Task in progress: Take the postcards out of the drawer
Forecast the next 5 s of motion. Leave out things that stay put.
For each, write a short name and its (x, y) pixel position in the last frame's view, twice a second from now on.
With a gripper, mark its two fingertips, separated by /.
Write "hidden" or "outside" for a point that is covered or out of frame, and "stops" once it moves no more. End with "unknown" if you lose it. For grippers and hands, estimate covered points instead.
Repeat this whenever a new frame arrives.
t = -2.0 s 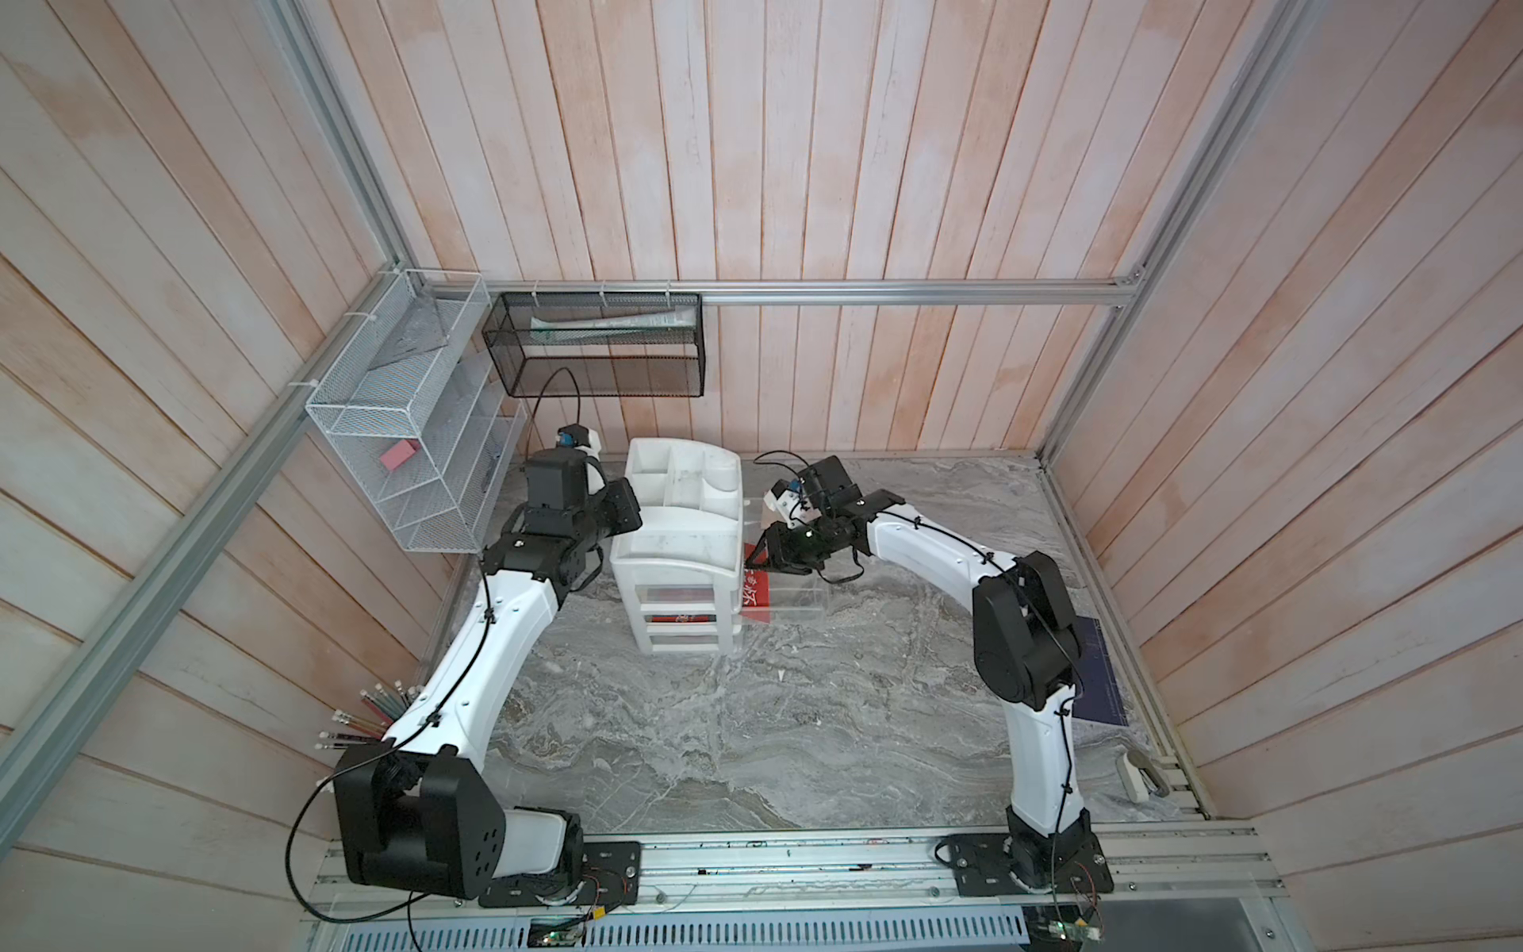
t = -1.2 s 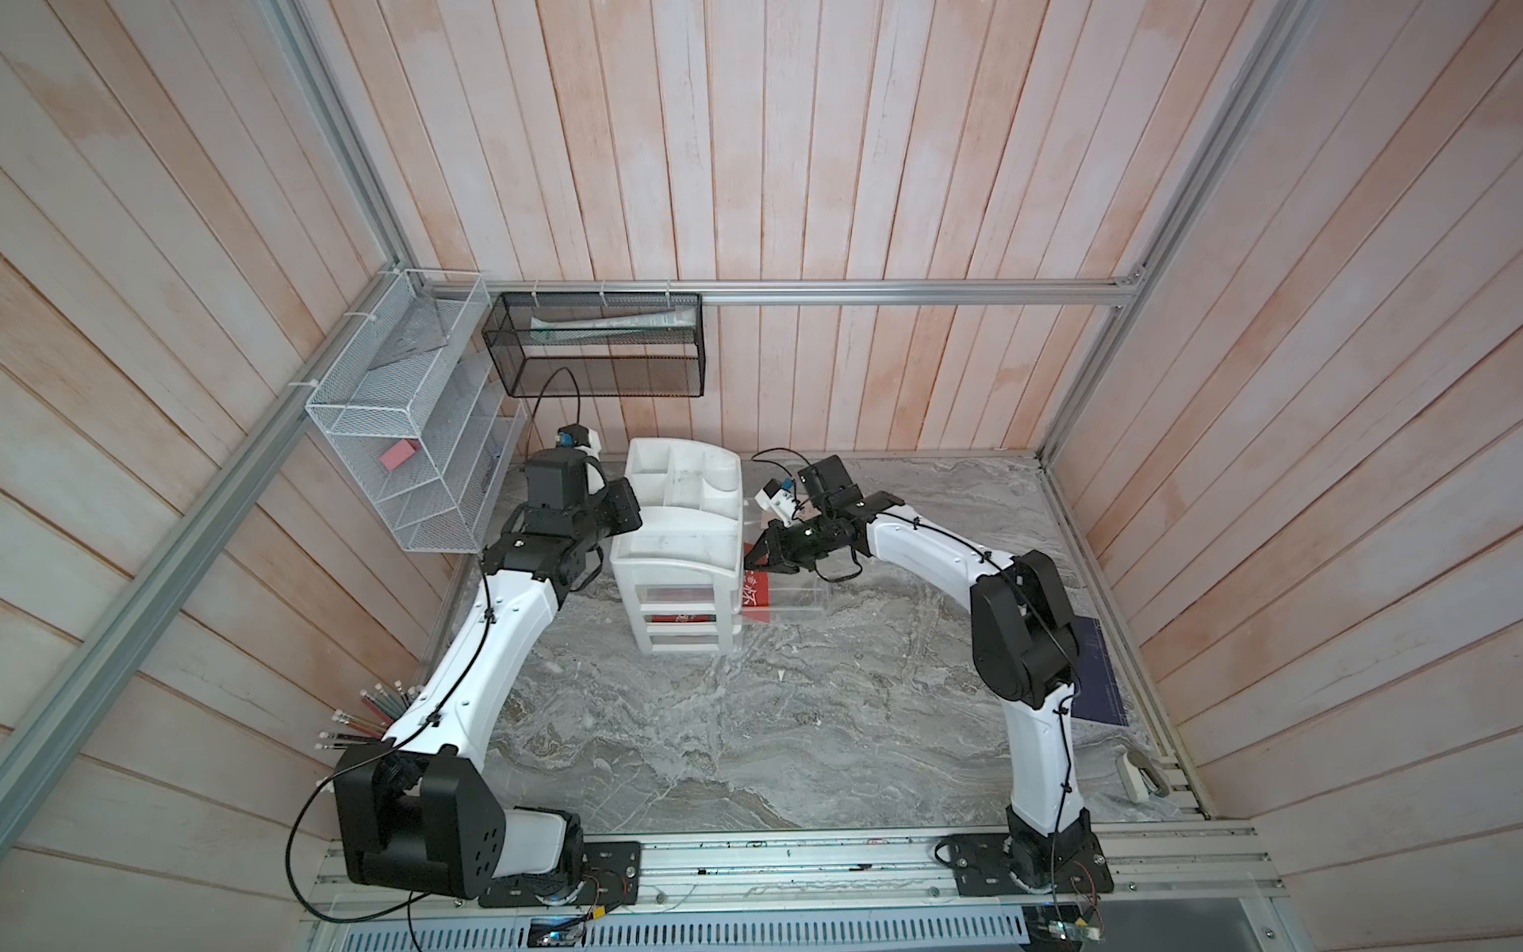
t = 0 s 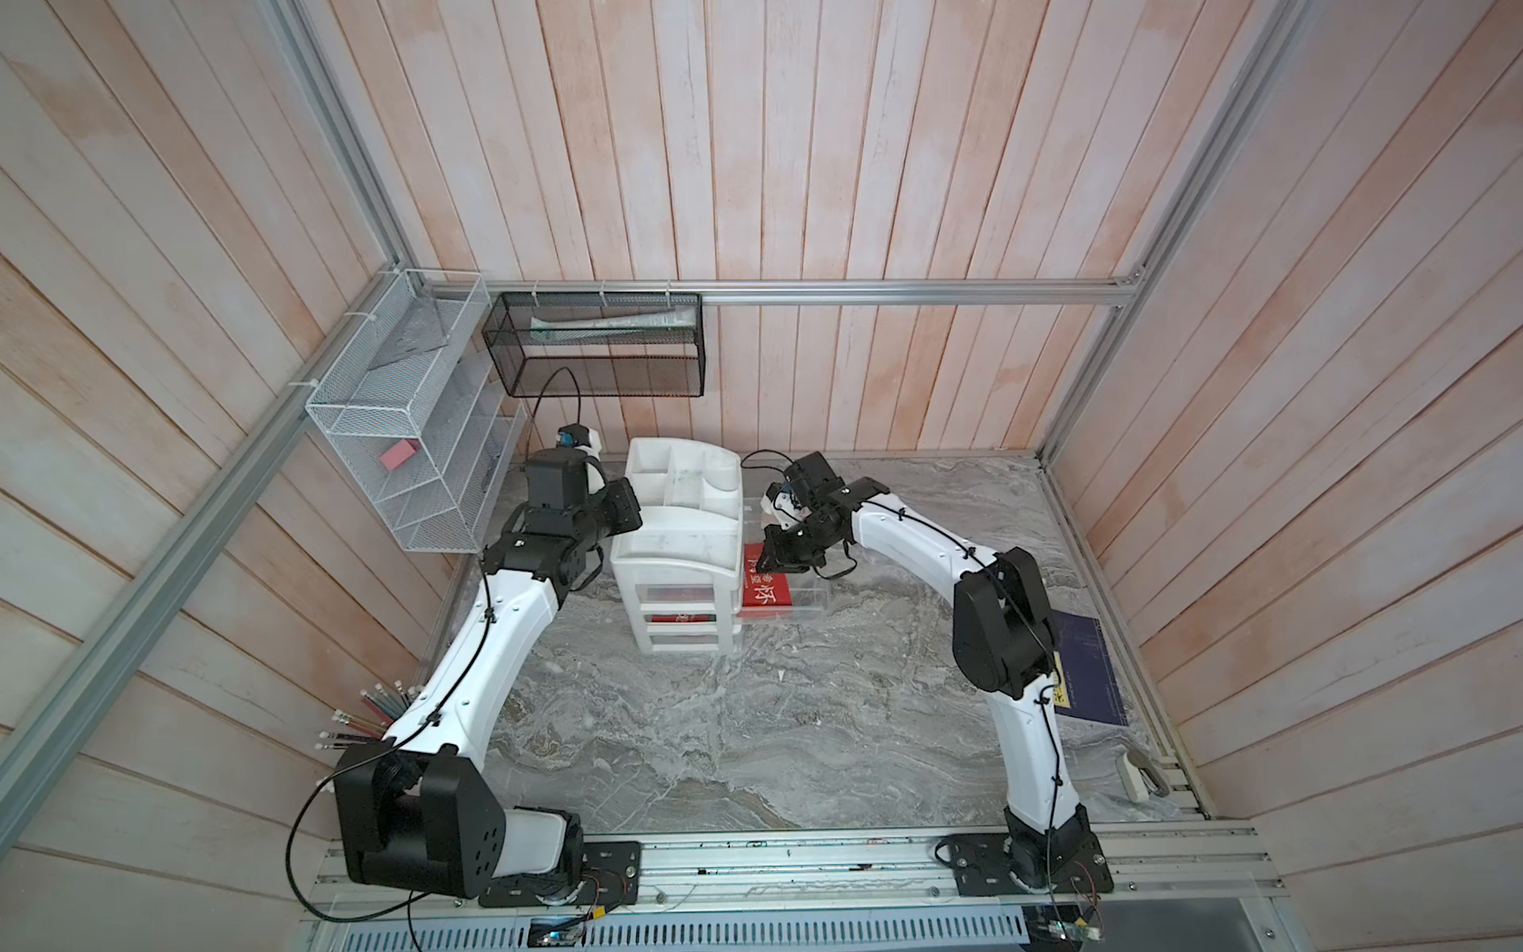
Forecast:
robot's right gripper: (758, 570)/(766, 570) (763, 562)/(778, 562) (768, 565)/(787, 565) (775, 561)/(796, 561) (774, 566)/(795, 566) (767, 573)/(786, 573) (763, 568)/(779, 570) (758, 561)/(771, 564) (757, 560)/(768, 563) stops

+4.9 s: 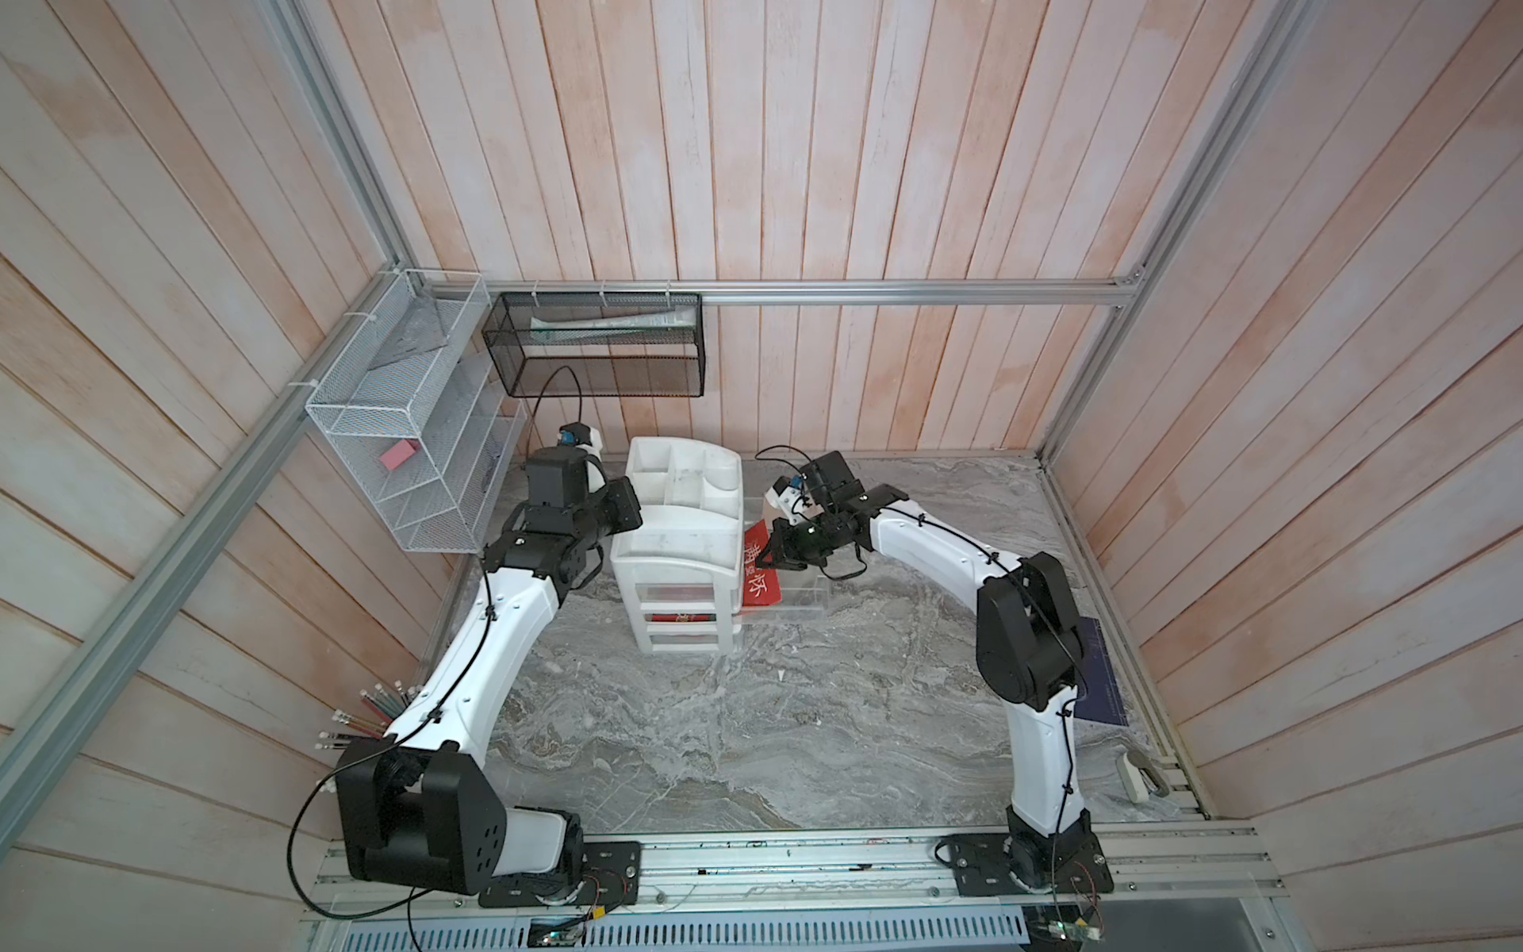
red postcard with large characters: (754, 566) (770, 544) (781, 530) (792, 516) (800, 509) (791, 520) (787, 523) (782, 520) (781, 510) (781, 488) (786, 476)
robot's left gripper: (629, 492)/(632, 491) (625, 488)/(635, 487) (617, 459)/(632, 458) (690, 441)/(713, 451) (732, 455)/(753, 477) (753, 472)/(772, 499) (764, 489)/(772, 504) (769, 497)/(769, 497) (769, 491)/(769, 491) (761, 454)/(761, 454) (760, 451)/(760, 451)
robot's right gripper: (757, 563)/(757, 563) (776, 539)/(776, 539) (802, 508)/(803, 508) (824, 471)/(824, 471) (808, 507)/(808, 507) (791, 518)/(791, 518) (787, 521)/(787, 521) (786, 522)/(786, 522) (800, 501)/(806, 480) (849, 479)/(860, 472) (829, 478)/(832, 474)

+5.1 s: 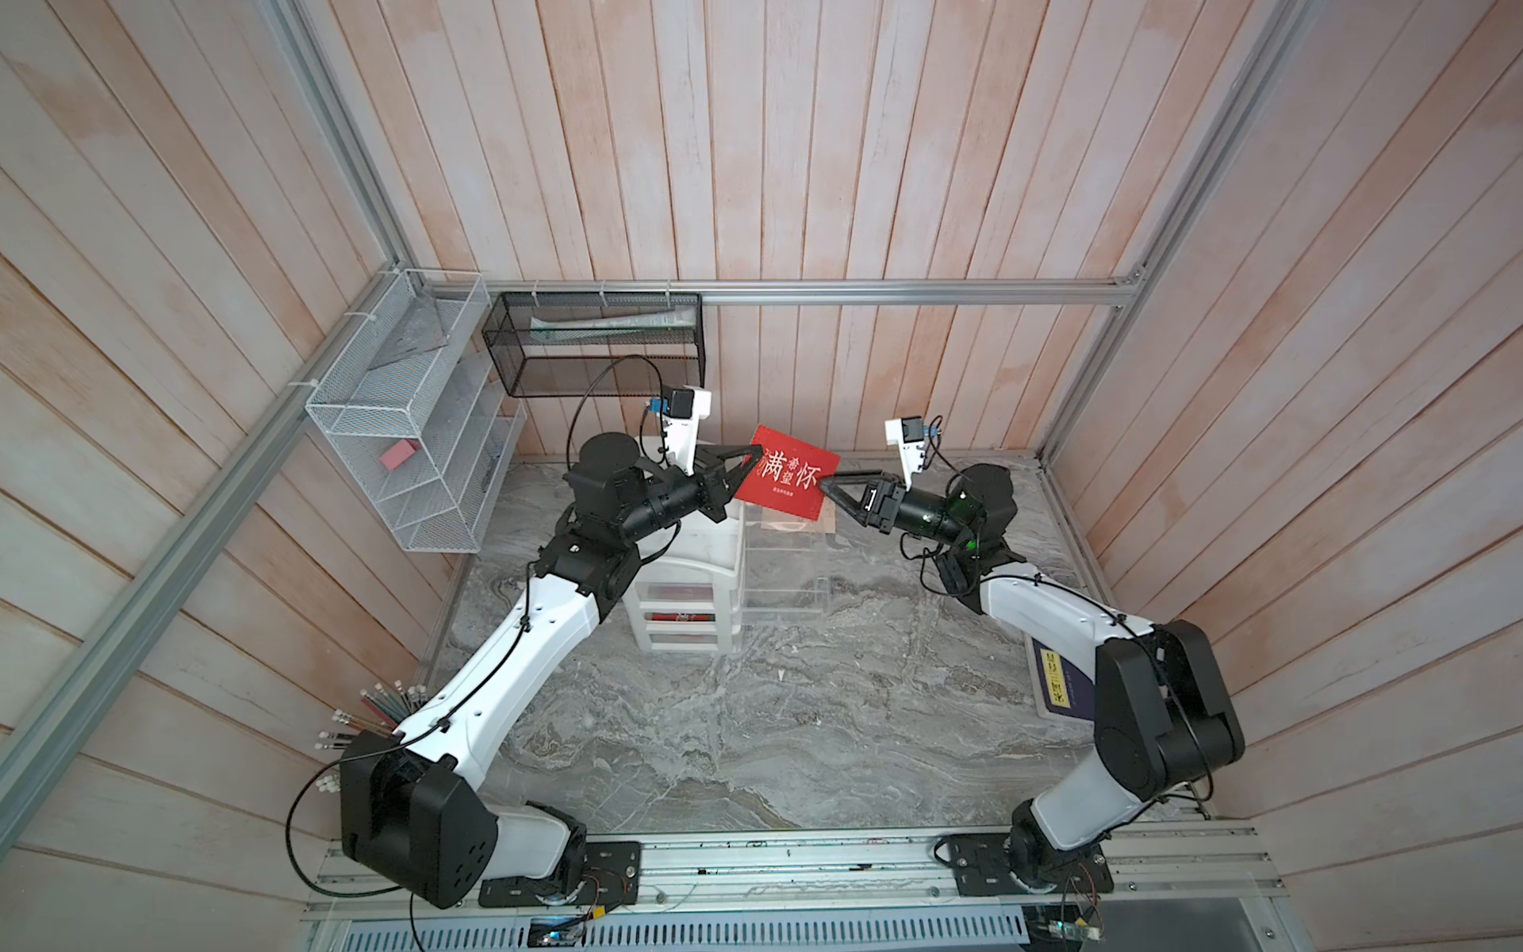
red postcard with large characters: (788, 474) (794, 478) (825, 468) (862, 456) (899, 443) (900, 459) (892, 491) (883, 505) stops
robot's left gripper: (760, 450)/(760, 450) (761, 453)/(761, 453) (758, 452)/(760, 453) (739, 455)/(755, 459) (679, 457)/(699, 459) (667, 470)/(687, 471) (660, 474)/(681, 475) (659, 476)/(680, 477) stops
robot's right gripper: (821, 483)/(823, 478) (814, 482)/(814, 480) (814, 475)/(814, 475) (850, 453)/(850, 453) (920, 439)/(920, 439) (915, 455)/(915, 455) (908, 486)/(908, 486) (892, 502)/(892, 503) (888, 498)/(893, 503) (892, 489)/(901, 496) (881, 485)/(897, 492)

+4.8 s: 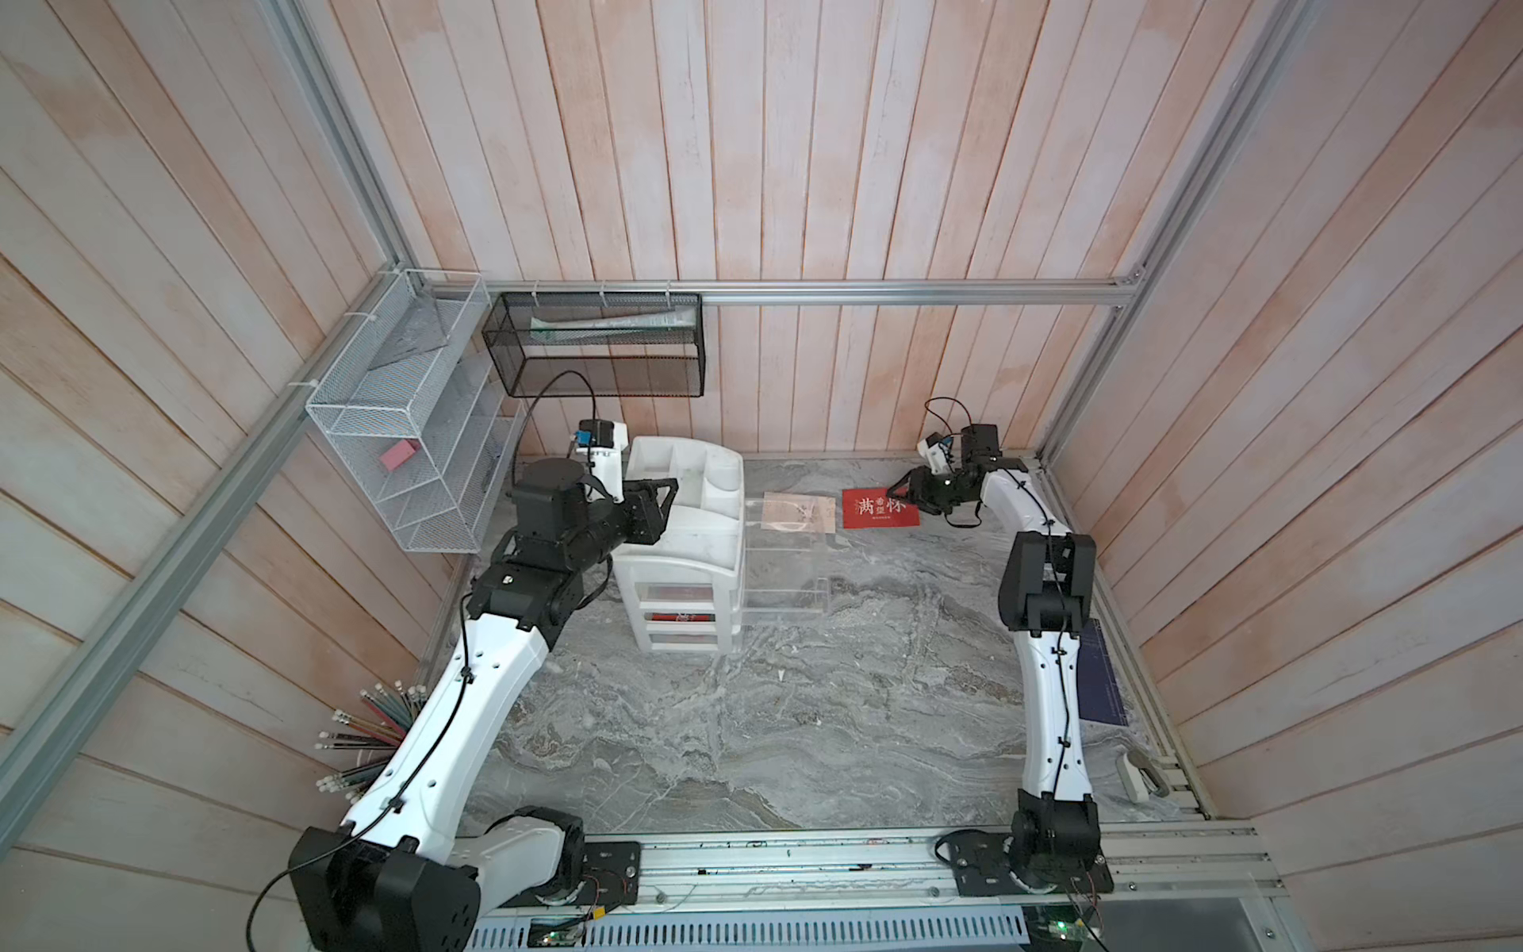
clear plastic drawer: (778, 566) (778, 566) (778, 566) (778, 566) (778, 566) (777, 566) (764, 566) (742, 566) (712, 566) (689, 566) (683, 566)
robot's left gripper: (652, 483)/(675, 484) (648, 485)/(672, 485) (627, 486)/(653, 484) (618, 491)/(641, 488) (619, 499)/(637, 497) stops
robot's right gripper: (887, 493)/(899, 500) (892, 479)/(910, 485) (904, 471)/(923, 478) (876, 514)/(893, 518) (860, 542)/(876, 544) (843, 552)/(858, 553) (822, 550)/(838, 550) (792, 553)/(806, 551) (767, 559)/(782, 556) (740, 557)/(754, 554) (760, 570)/(773, 571)

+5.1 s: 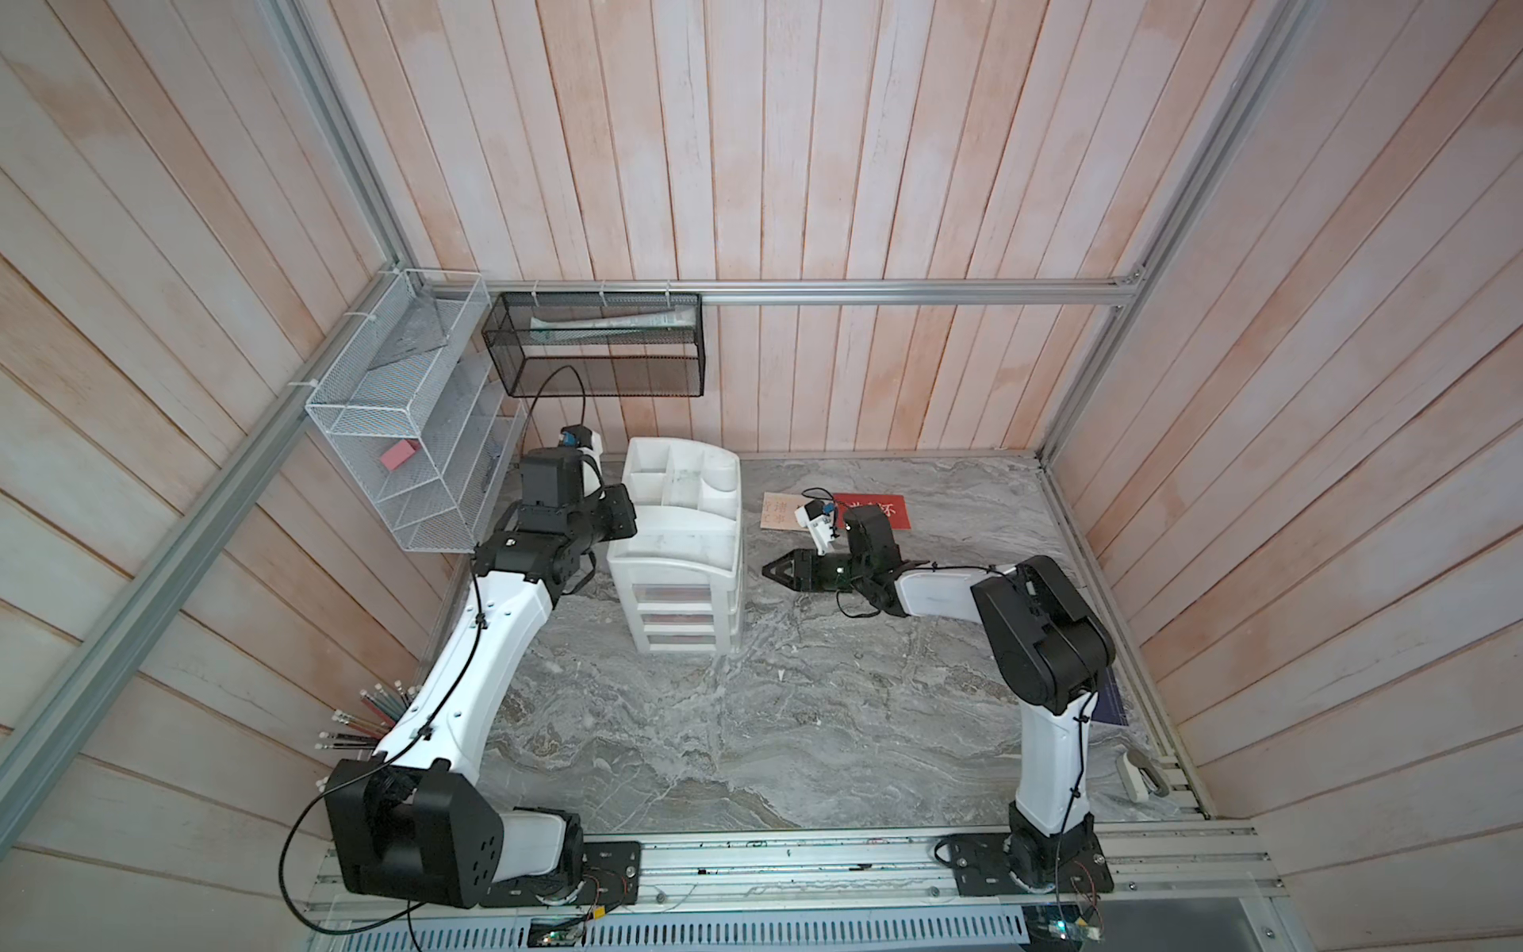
clear plastic drawer: (685, 590) (685, 590) (685, 590) (685, 590) (685, 590) (685, 590) (685, 590) (688, 590) (695, 590) (706, 590) (723, 591)
robot's right gripper: (763, 571)/(775, 572) (757, 573)/(766, 579) (755, 578)/(762, 588) (749, 571)/(755, 584) (743, 572)/(750, 587) (742, 572)/(745, 587) (742, 573)/(744, 584) (744, 576)/(745, 585) (750, 578)/(751, 586) (760, 580)/(762, 588) (778, 584)/(780, 591)

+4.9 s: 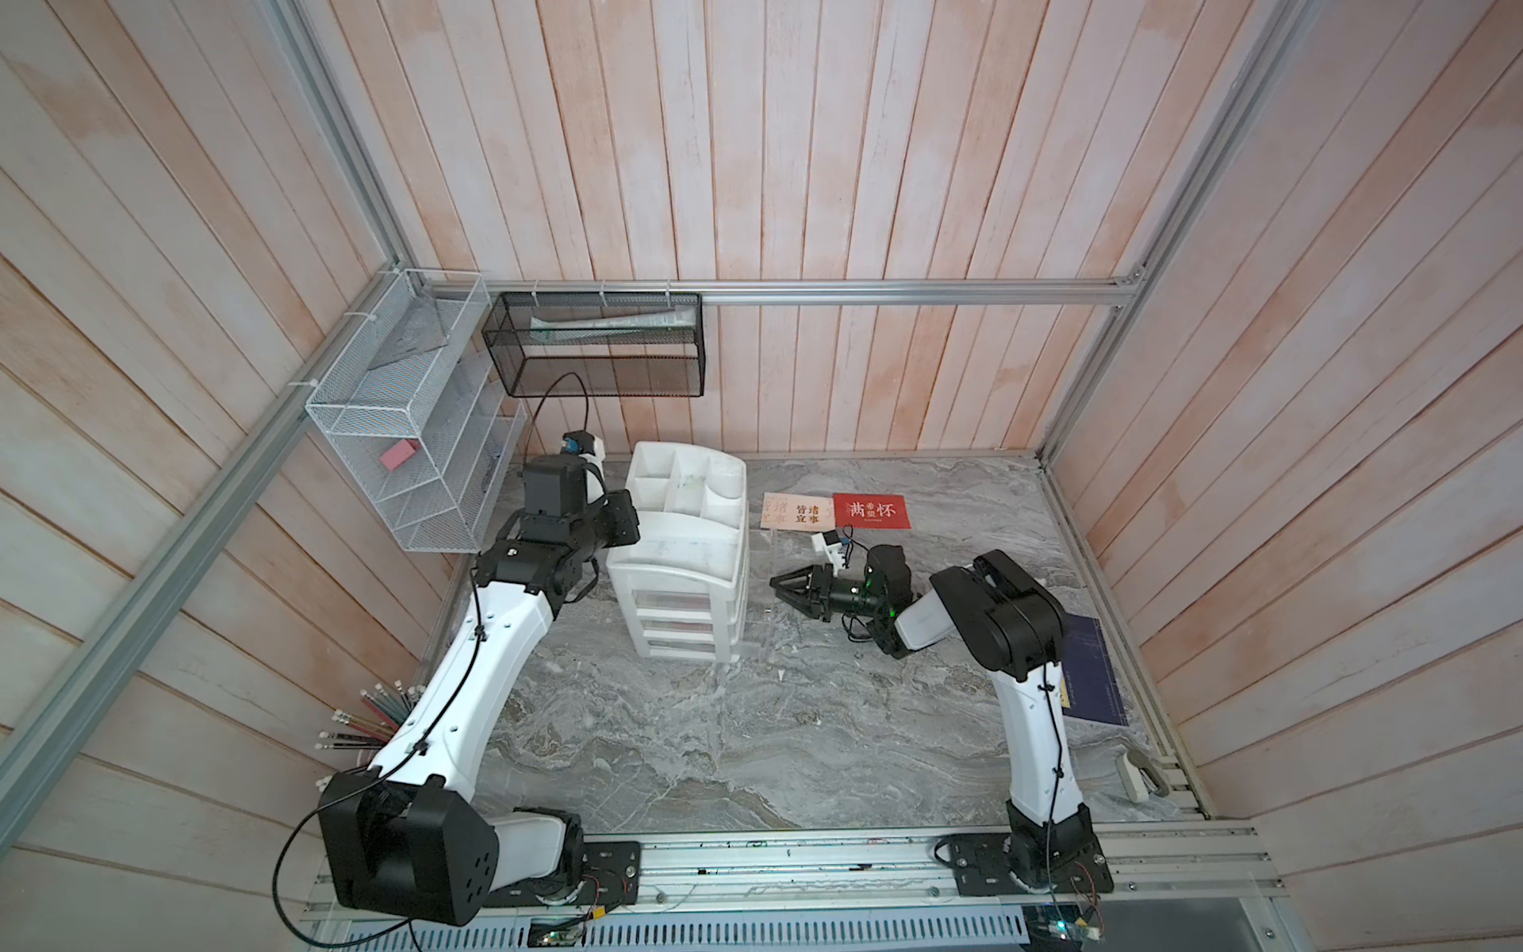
clear plastic drawer: (719, 590) (735, 593) (744, 593) (753, 593) stops
red postcard with small text: (704, 605) (721, 607) (730, 607) (739, 607) stops
robot's right gripper: (772, 583)/(774, 590) (788, 585)/(790, 592) (803, 589)/(805, 596) (811, 592)/(813, 599) (812, 583)/(815, 590) (815, 578)/(819, 584) (834, 550)/(842, 557) (786, 545)/(799, 548) (752, 572)/(767, 572) (754, 594)/(770, 595) (750, 598)/(767, 599)

